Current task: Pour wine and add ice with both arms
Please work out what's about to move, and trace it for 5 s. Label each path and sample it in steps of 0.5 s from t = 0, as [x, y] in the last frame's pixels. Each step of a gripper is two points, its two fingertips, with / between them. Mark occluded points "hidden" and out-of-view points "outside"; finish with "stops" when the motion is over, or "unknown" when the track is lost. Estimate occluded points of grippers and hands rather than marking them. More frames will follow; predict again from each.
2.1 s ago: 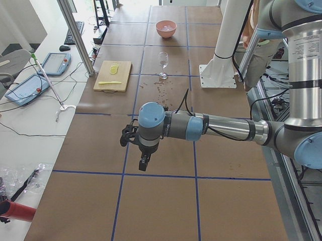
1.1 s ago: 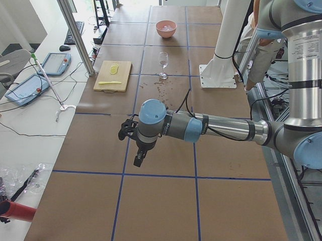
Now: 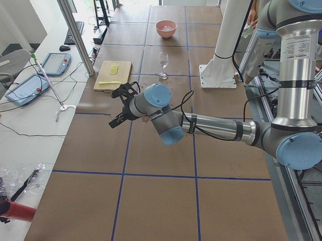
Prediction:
robot's left gripper: [111, 126]/[126, 115] [119, 103]/[130, 93] [135, 104]/[143, 93] [150, 107]/[155, 96] [158, 112]/[162, 101] [163, 115]/[166, 105] [162, 120]/[165, 110] stops

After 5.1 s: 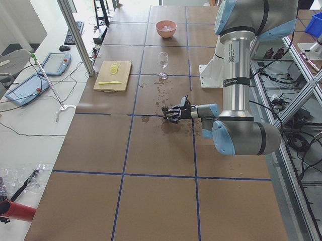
steel jigger: [165, 113] [165, 113] [165, 113] [165, 113] [165, 113] [164, 113] [164, 113] [162, 111] [161, 109] [159, 103] [157, 82]
robot's left gripper: [164, 118]/[165, 113] [164, 118]/[165, 113] [164, 118]/[165, 113] [164, 118]/[165, 113] [163, 118]/[165, 113] [162, 118]/[164, 114] [161, 117]/[162, 114] [161, 116]/[162, 114] [158, 113]/[159, 110] [155, 101]/[156, 99] [153, 81]/[154, 79]

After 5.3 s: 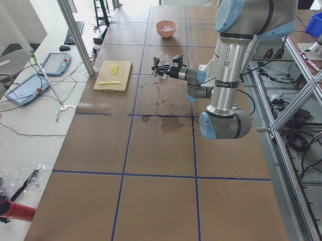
steel jigger: [156, 67] [158, 63] [161, 59] [161, 55] [160, 55] [160, 55] [159, 55] [159, 54] [158, 54] stops
robot's left gripper: [152, 69]/[153, 68] [153, 63]/[154, 62] [157, 60]/[158, 60] [157, 56]/[159, 56] [157, 55]/[158, 57] [156, 56]/[157, 57] [156, 55]/[157, 57] [156, 54]/[157, 56] [156, 53]/[156, 56] [156, 51]/[156, 54] [155, 47]/[156, 50]

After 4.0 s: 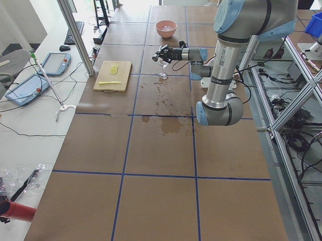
steel jigger: [158, 54] [158, 53] [158, 52] [158, 55] [159, 72] [162, 85] [164, 97] [162, 103] [160, 110] stops
robot's left gripper: [156, 53]/[156, 56] [156, 51]/[156, 54] [155, 47]/[156, 50] [155, 54]/[156, 56] [156, 71]/[157, 73] [157, 89]/[158, 90] [160, 96]/[162, 95] [160, 103]/[162, 101] [157, 112]/[158, 110] stops

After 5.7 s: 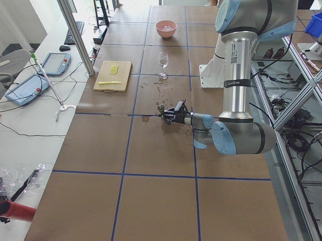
robot's left gripper: [159, 115]/[161, 112] [160, 115]/[161, 113] [160, 116]/[161, 113] [161, 116]/[162, 114] [161, 116]/[163, 114] [161, 116]/[163, 113] [161, 117]/[164, 112] [159, 119]/[164, 109] [158, 112]/[163, 102] [157, 102]/[163, 93] [147, 99]/[154, 91]

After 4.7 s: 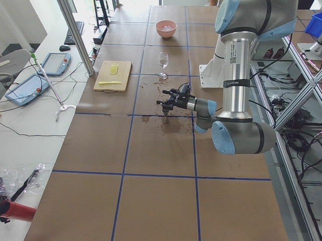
robot's left gripper: [156, 101]/[162, 92] [142, 99]/[149, 92] [119, 108]/[128, 102] [101, 128]/[113, 120] [110, 161]/[117, 146] [135, 181]/[139, 163] [148, 178]/[149, 159] [146, 175]/[148, 156] stops
robot's right gripper: [167, 0]/outside [167, 0]/outside [167, 0]/outside [167, 0]/outside [167, 1]/outside [167, 1]/outside [166, 3]/[165, 0] [164, 11]/[163, 8] [167, 19]/[166, 15] [166, 26]/[166, 22] [165, 29]/[165, 26]

